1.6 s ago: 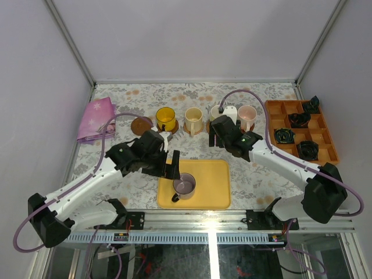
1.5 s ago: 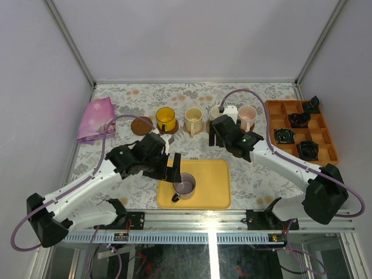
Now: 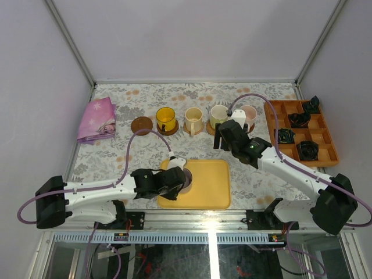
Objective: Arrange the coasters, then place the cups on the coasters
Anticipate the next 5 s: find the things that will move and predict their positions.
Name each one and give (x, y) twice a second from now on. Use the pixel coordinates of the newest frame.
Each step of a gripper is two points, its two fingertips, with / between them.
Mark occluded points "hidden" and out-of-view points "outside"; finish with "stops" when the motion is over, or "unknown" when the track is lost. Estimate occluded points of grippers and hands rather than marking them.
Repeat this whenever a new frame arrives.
mauve mug with black handle: (183, 181) (178, 170) (164, 149) (151, 135) (146, 128) (140, 120) stops
robot's left gripper: (174, 192)/(177, 193) (174, 177)/(177, 178) (159, 156)/(162, 156) (144, 141)/(147, 141) (134, 123)/(137, 122) (137, 124)/(139, 124) (137, 123)/(139, 123) (135, 124)/(138, 124) (130, 125)/(144, 124) (124, 124)/(143, 120) (116, 124)/(136, 118)
robot's right gripper: (217, 140)/(234, 140) (217, 139)/(233, 139) (215, 137)/(231, 136) (215, 136)/(231, 134) (218, 128)/(234, 127) (220, 126)/(236, 124) (219, 127)/(235, 125) (218, 127)/(234, 125) (216, 127)/(232, 125) (216, 126)/(232, 125) (244, 119)/(261, 122)

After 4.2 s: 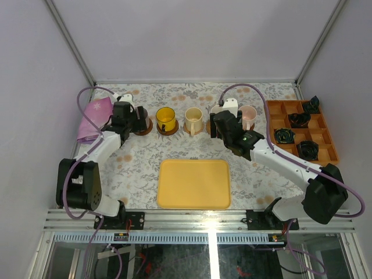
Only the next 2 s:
robot's left gripper: (128, 125)/(143, 123) (120, 122)/(141, 117) (111, 127)/(131, 119) (101, 134)/(121, 125) (101, 135)/(122, 124)
robot's right gripper: (216, 127)/(232, 125) (225, 122)/(241, 122) (261, 122)/(278, 127) (282, 125)/(298, 136) (280, 125)/(296, 135)

